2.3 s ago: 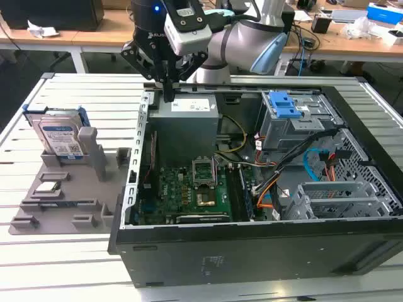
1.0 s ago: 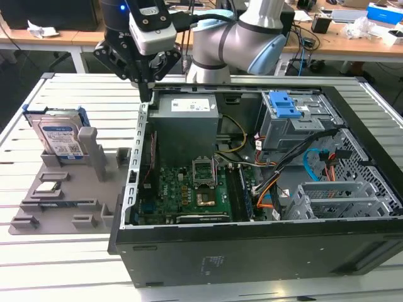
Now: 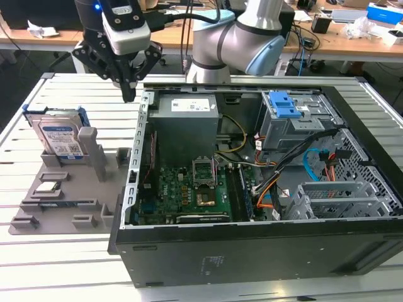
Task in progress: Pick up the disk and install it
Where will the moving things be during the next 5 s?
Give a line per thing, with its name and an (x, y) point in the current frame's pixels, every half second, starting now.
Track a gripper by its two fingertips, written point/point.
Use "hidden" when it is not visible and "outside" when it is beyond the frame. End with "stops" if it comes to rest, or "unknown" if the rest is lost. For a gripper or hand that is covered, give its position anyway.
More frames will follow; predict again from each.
gripper: (123, 100)/(123, 100) (113, 100)/(112, 100) (104, 100)/(103, 100) (97, 100)/(97, 100) (91, 100)/(90, 100) (83, 100)/(83, 100) (75, 100)/(75, 100) (67, 100)/(67, 100) (56, 100)/(56, 100) (50, 100)/(50, 100) (45, 100)/(44, 100)

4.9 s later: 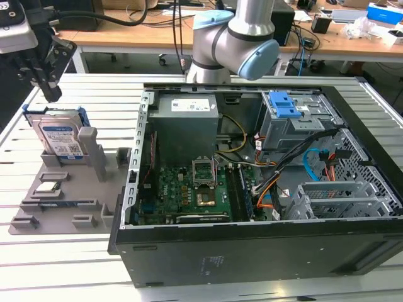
gripper: (45, 100)/(45, 100) (40, 100)/(39, 100) (31, 100)/(31, 100) (24, 100)/(24, 100) (18, 100)/(17, 100) (12, 100)/(12, 100) (6, 100)/(6, 100) (1, 100)/(1, 100) outside stops

